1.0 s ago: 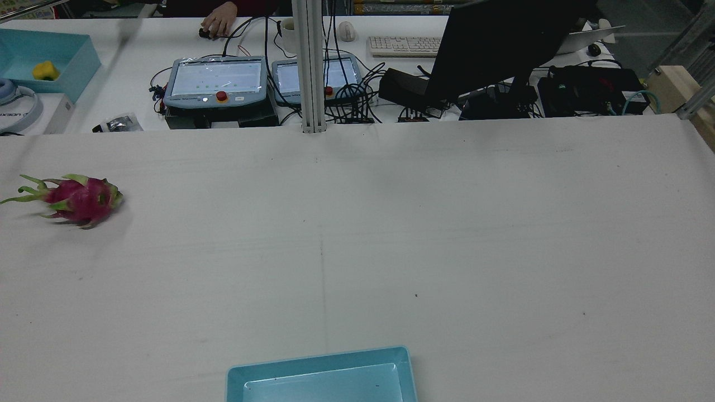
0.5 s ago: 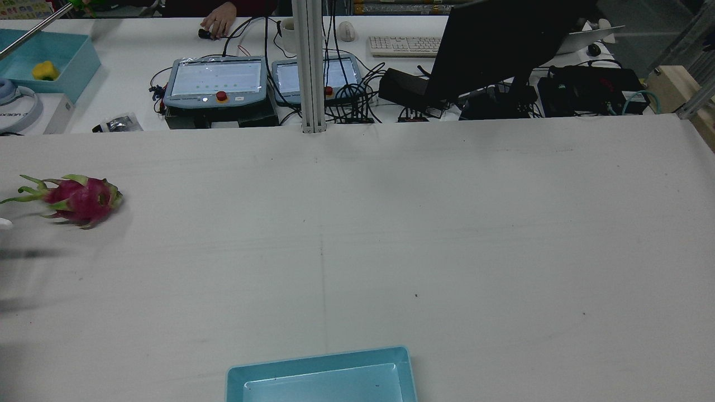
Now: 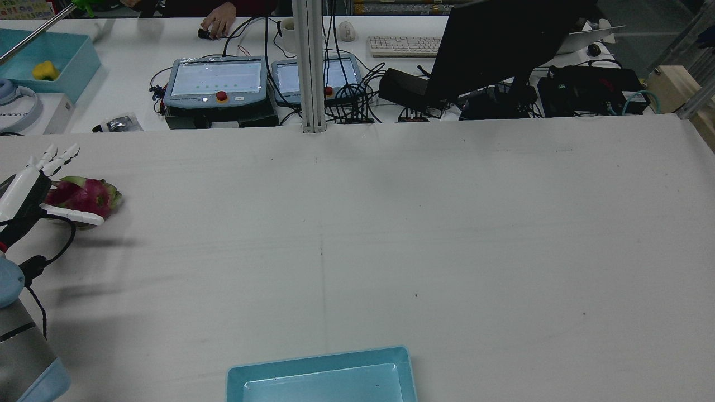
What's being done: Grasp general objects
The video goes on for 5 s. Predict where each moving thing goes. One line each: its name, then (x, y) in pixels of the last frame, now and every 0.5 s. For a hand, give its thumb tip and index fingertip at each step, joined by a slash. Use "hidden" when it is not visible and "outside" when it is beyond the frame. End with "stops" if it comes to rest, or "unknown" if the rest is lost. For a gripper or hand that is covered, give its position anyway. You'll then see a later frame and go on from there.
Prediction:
white five-fingered robot hand: (102, 221)/(77, 147) (110, 218)/(83, 141) (125, 222)/(102, 142) (125, 227)/(105, 148) (118, 229)/(94, 149) (118, 227)/(92, 157) (112, 219)/(95, 163) (107, 211)/(97, 168) (104, 204)/(97, 175) (107, 199)/(91, 182) (104, 184)/(88, 172)
human hand on the left: (139, 2)/(131, 7) (152, 10)/(147, 19) (158, 13)/(155, 24) stops

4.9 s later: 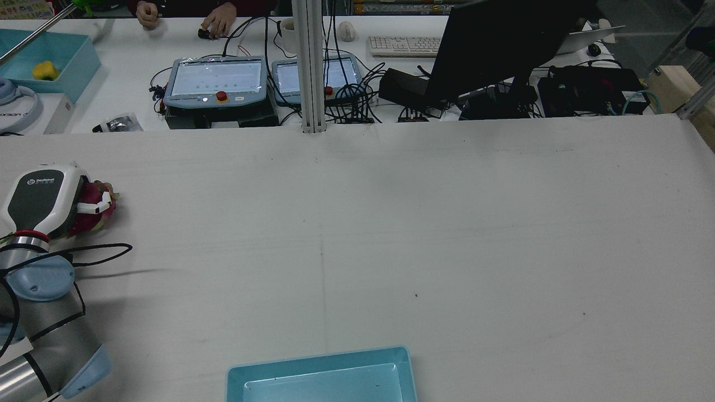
pink dragon fruit: (77, 207) (77, 179) (90, 169) (131, 181) (173, 193) (225, 239) (272, 296) (303, 344) (310, 372) (300, 388) (293, 399)
white five-fingered robot hand: (107, 194)/(91, 181) (97, 159)/(83, 149) (102, 142)/(102, 130) (144, 152)/(146, 143) (187, 163)/(190, 156) (243, 214)/(256, 205) (294, 281)/(308, 266) (326, 344)/(340, 324) (338, 379)/(366, 343) (337, 392)/(391, 331) (336, 401)/(409, 323)

